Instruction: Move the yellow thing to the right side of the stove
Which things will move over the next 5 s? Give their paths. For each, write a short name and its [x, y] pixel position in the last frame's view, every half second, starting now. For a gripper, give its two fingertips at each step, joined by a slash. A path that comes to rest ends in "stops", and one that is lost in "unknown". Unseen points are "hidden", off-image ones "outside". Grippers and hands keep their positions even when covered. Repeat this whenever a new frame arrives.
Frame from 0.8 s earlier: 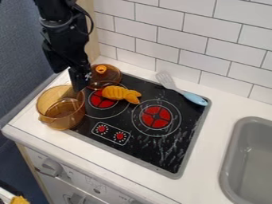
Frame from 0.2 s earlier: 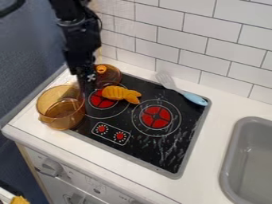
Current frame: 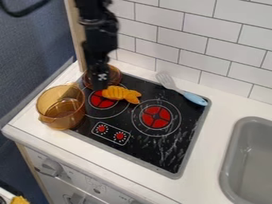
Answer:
yellow-orange toy shrimp: [121, 94] [121, 94] [121, 93] [124, 92] [127, 93] [147, 95] [186, 110] [208, 140] [209, 157] [212, 160] [215, 162]
black robot gripper: [100, 90]/[94, 76] [107, 97]/[107, 82] [111, 101]/[114, 86] [112, 102]/[114, 89] [115, 102]/[116, 89] [135, 105]/[135, 92] [173, 124]/[169, 109] [200, 160]/[188, 144] [203, 178]/[187, 164] [208, 182]/[187, 163] [214, 185]/[187, 161]

